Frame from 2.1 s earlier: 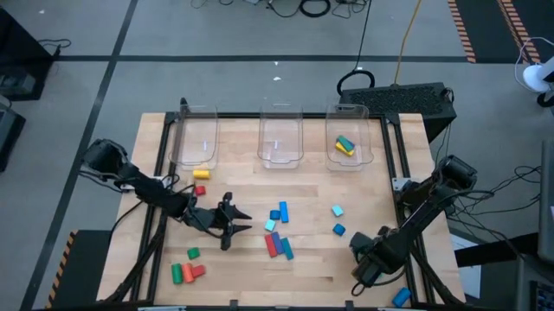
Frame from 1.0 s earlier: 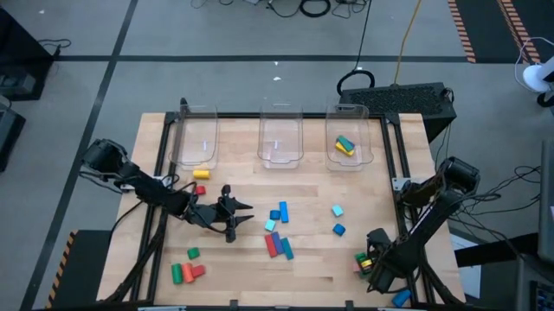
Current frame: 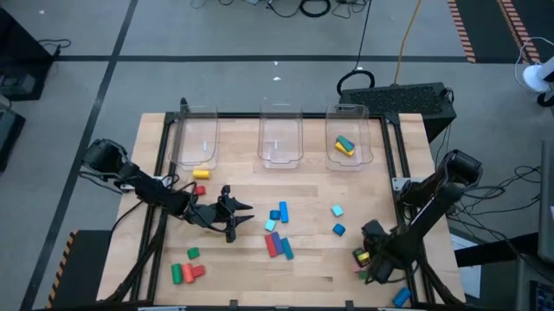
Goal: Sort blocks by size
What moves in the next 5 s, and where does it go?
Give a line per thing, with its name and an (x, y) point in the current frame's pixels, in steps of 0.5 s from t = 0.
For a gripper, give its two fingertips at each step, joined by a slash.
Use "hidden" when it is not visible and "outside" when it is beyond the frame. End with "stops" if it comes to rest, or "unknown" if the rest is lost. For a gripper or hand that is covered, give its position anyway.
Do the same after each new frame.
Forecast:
red rectangular block: hidden (354, 223) (351, 193) (349, 162) (346, 132) (341, 143) (338, 151) (336, 156) stops
robot's left gripper: (254, 209)/(255, 216) (253, 206)/(255, 213) (253, 206)/(255, 213) (253, 206)/(254, 214) (252, 207)/(254, 214) (250, 208)/(252, 215) (250, 208)/(252, 215) (250, 206)/(252, 213) (250, 205)/(252, 212) (250, 203)/(252, 209) (249, 197)/(252, 204)
robot's right gripper: (370, 245)/(372, 244) (353, 226)/(354, 225) (333, 204)/(334, 203) (328, 166)/(330, 165) (345, 138)/(347, 137) (346, 149)/(347, 148) (345, 152)/(350, 148) (349, 145)/(355, 141) (346, 179)/(349, 172) (348, 231)/(350, 223) (350, 264)/(349, 256)

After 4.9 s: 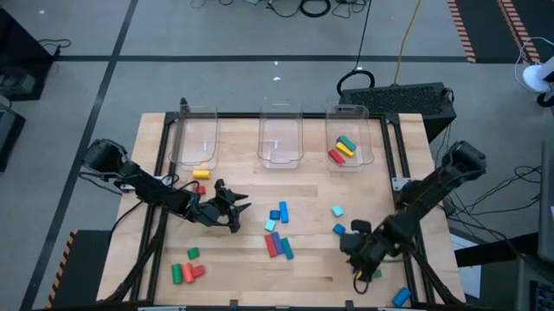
pink rectangular block: hidden hidden hidden hidden hidden hidden hidden hidden (335, 170) (339, 152) (342, 149)
robot's right gripper: (347, 262)/(347, 253) (356, 271)/(354, 260) (355, 273)/(353, 260) (355, 270)/(354, 262) (342, 257)/(342, 251) (329, 241)/(329, 236) (322, 226)/(323, 220) (320, 202)/(321, 196) (326, 169)/(329, 165) (339, 141)/(342, 138) (345, 132)/(348, 129)

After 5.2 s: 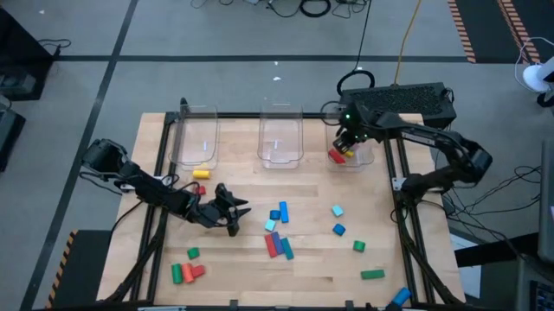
green rectangular block: (372, 275) (372, 275) (372, 275) (372, 275) (372, 275) (372, 275) hidden hidden hidden (332, 216) hidden
robot's right gripper: (344, 138)/(347, 135) (339, 147)/(344, 142) (341, 145)/(348, 139) (346, 166)/(351, 159) (345, 203)/(348, 194) (361, 245)/(363, 235) (370, 278)/(369, 268) (371, 276)/(370, 265) (354, 261)/(354, 256) (328, 217)/(329, 212) (326, 157)/(329, 154)

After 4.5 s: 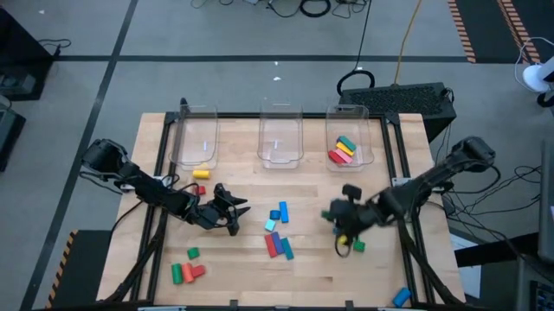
green rectangular block: (332, 216) hidden hidden hidden hidden hidden hidden (341, 149) stops
robot's left gripper: (248, 202)/(251, 208) (248, 202)/(251, 209) (248, 205)/(250, 212) (248, 205)/(250, 212) (249, 210)/(251, 217) (258, 216)/(259, 224) (258, 210)/(260, 217) (265, 208)/(266, 216) (274, 202)/(273, 209) (284, 197)/(280, 204) (289, 200)/(284, 205)
robot's right gripper: (328, 217)/(329, 212) (326, 157)/(329, 154) (343, 141)/(346, 138) (340, 152)/(343, 149) (339, 145)/(346, 138) (330, 153)/(336, 146) (308, 191)/(309, 181) (309, 208)/(308, 198) (315, 218)/(314, 207) (320, 222)/(318, 212) (324, 221)/(322, 210)

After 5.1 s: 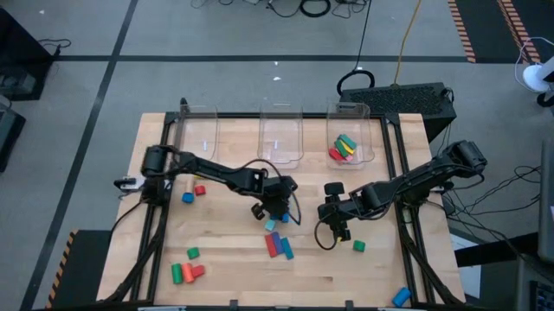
blue rectangular block: (284, 212) (284, 212) hidden (289, 206) (293, 205) (296, 204) (302, 204) (310, 201) (313, 199) (311, 203) (309, 205)
robot's left gripper: (289, 202)/(283, 206) (283, 201)/(277, 205) (281, 203)/(276, 208) (280, 203)/(277, 208) (287, 200)/(285, 206) (290, 200)/(288, 206) (300, 195)/(299, 201) (302, 199)/(300, 205) (307, 195)/(306, 201) (304, 199)/(303, 205) (304, 199)/(302, 205)
robot's right gripper: (324, 221)/(322, 210) (325, 220)/(323, 209) (323, 215)/(322, 205) (320, 214)/(320, 203) (306, 211)/(308, 201) (308, 200)/(312, 188) (316, 203)/(321, 190) (314, 212)/(317, 198) (313, 214)/(316, 199) (313, 207)/(316, 195) (312, 209)/(315, 198)

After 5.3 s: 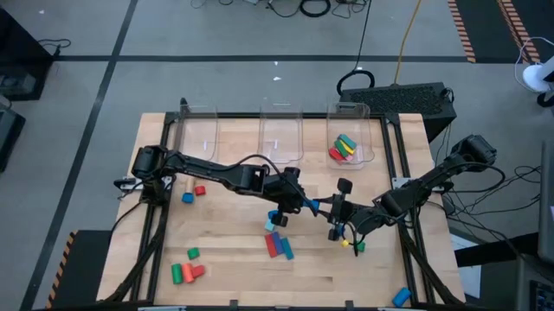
blue rectangular block: (309, 204) (318, 180) (351, 144) (347, 143) (351, 151) (354, 156) hidden hidden hidden hidden hidden
robot's left gripper: (304, 197)/(302, 205) (297, 182)/(297, 194) (290, 184)/(291, 200) (271, 192)/(273, 207) (270, 206)/(270, 222) (271, 221)/(265, 236) (275, 238)/(265, 251) (268, 235)/(260, 248) (274, 236)/(266, 250) (274, 236)/(266, 249) (280, 237)/(273, 252)
robot's right gripper: (312, 206)/(313, 201) (322, 182)/(324, 178) (350, 146)/(354, 143) (349, 140)/(352, 137) (345, 141)/(354, 135) (332, 150)/(339, 142) (326, 176)/(330, 166) (326, 181)/(330, 171) stops

